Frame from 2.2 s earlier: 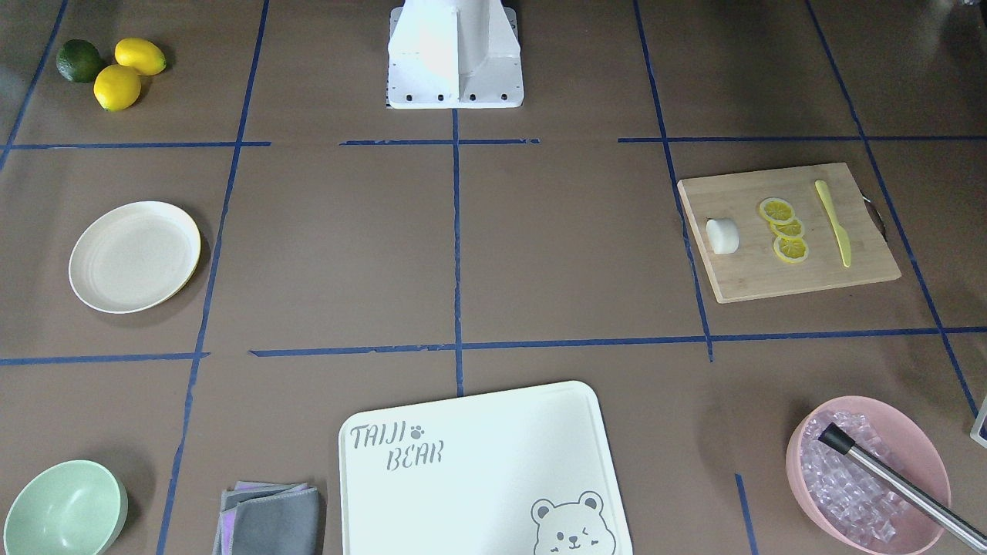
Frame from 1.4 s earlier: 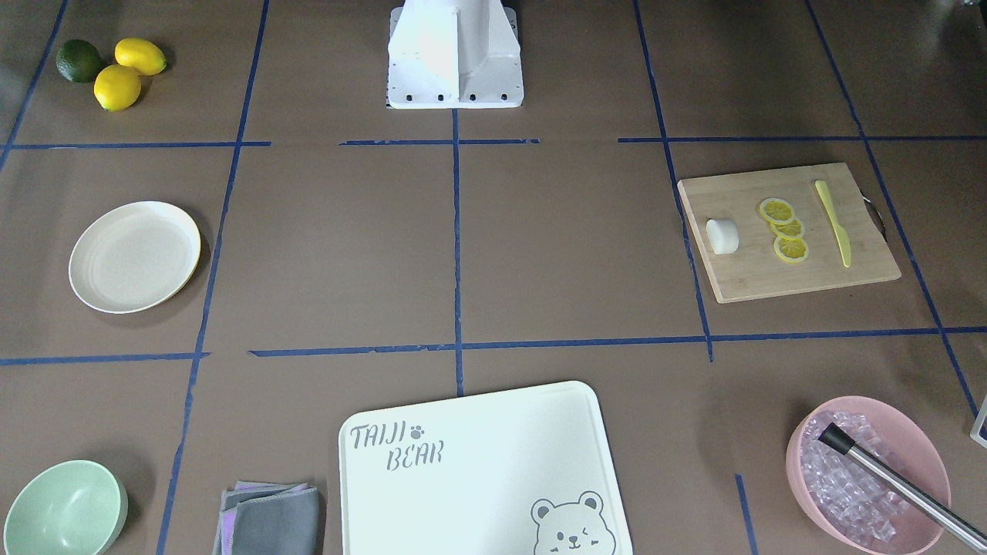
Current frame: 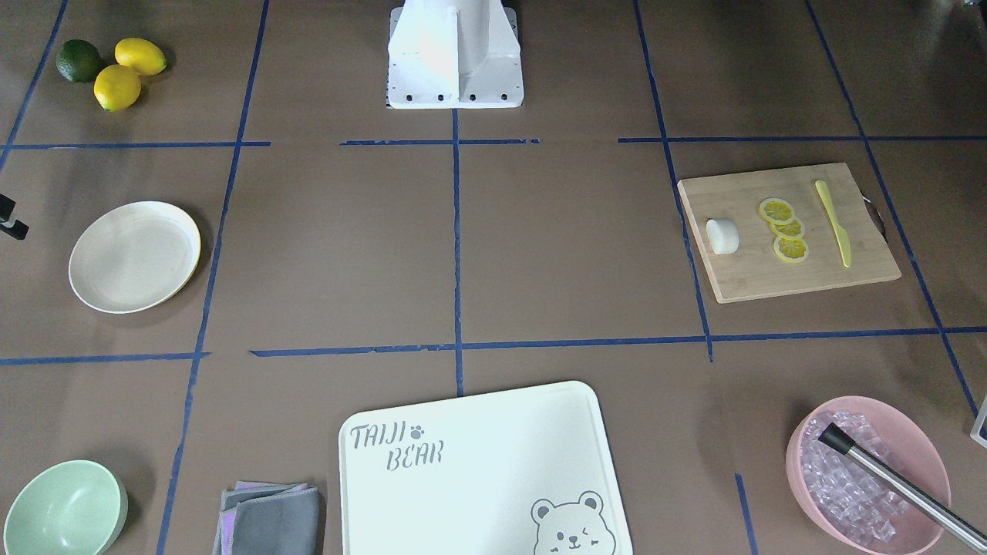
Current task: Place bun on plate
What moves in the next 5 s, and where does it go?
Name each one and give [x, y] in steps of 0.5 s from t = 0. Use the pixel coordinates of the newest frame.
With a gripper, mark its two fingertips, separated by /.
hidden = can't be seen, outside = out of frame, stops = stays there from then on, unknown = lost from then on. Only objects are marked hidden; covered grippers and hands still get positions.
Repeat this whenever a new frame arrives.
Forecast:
round white plate: [134, 256] [134, 256] [134, 256] [134, 256] [134, 256] [134, 256] [156, 256] [180, 257] [211, 258] [295, 260] [380, 262]
robot's right gripper: [26, 235]/outside [72, 237]/[18, 240] [87, 245]/[34, 246] [96, 253]/[45, 256] [103, 257]/[54, 261] [98, 258]/[64, 260] [87, 258]/[82, 258] [83, 243]/[80, 243] [162, 256]/[160, 256] [319, 255]/[316, 255] [398, 254]/[396, 254]

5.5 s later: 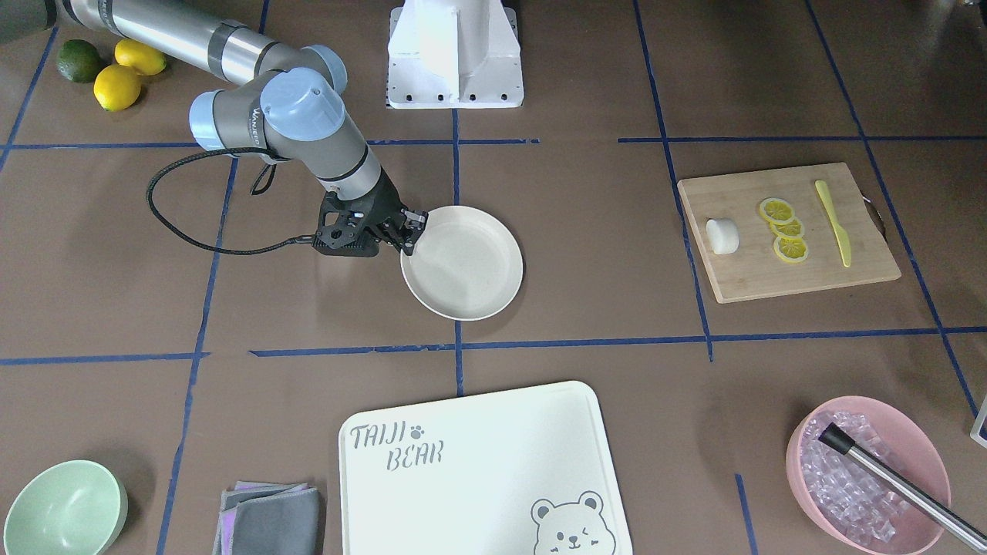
small white bun: [722, 236] [722, 236] [722, 236] [722, 236] [722, 236] [722, 236] [722, 236] [719, 235] [715, 234] [697, 234] [644, 240]
robot's left gripper: outside outside [892, 198]/[830, 195] [780, 208]/[725, 212] [759, 229]/[708, 235] [752, 230]/[702, 236] [746, 228]/[697, 233] [735, 231]/[702, 234] [728, 230]/[706, 232] [711, 230]/[692, 232] [654, 234]/[633, 237]
robot's right gripper: [408, 250]/[405, 250] [416, 252]/[388, 251] [392, 255]/[338, 252] [302, 263]/[236, 262] [224, 251]/[150, 253] [194, 242]/[120, 244] [184, 243]/[110, 244] [183, 244]/[109, 245] [183, 245]/[109, 246] [167, 247]/[93, 247] [66, 257]/outside

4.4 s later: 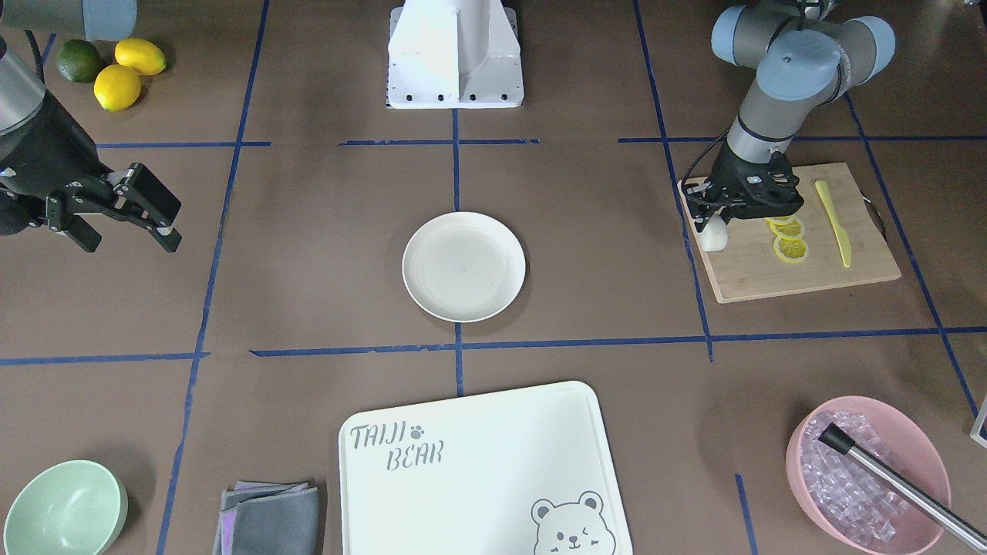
small white bun: [713, 233] [659, 238] [596, 243] [526, 247] [461, 252] [459, 260] stops
robot's left gripper: [719, 228]/[699, 230] [675, 235]/[654, 237] [583, 231]/[561, 235] [492, 227]/[471, 230] [470, 243]/[450, 246] [470, 258]/[447, 261] [478, 257]/[438, 262] [515, 243]/[459, 250] [668, 232]/[604, 234] [861, 221]/[785, 218] outside/[944, 193]
robot's right gripper: [175, 246]/[101, 246] [109, 255]/[30, 256] outside outside outside outside outside outside outside outside outside

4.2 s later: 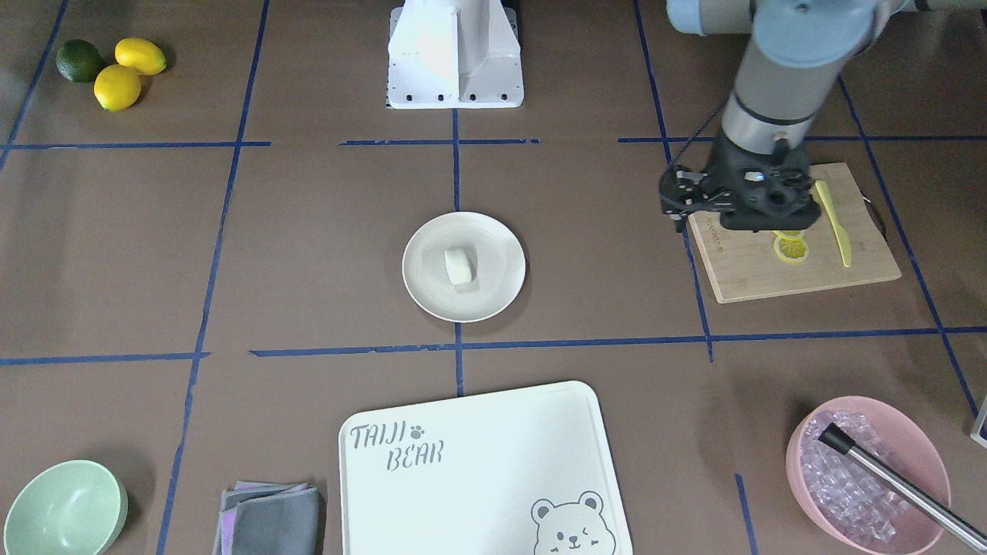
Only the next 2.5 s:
robot's left gripper: [751, 228]/[681, 228] [940, 210]/[862, 207] outside/[985, 191] outside stops

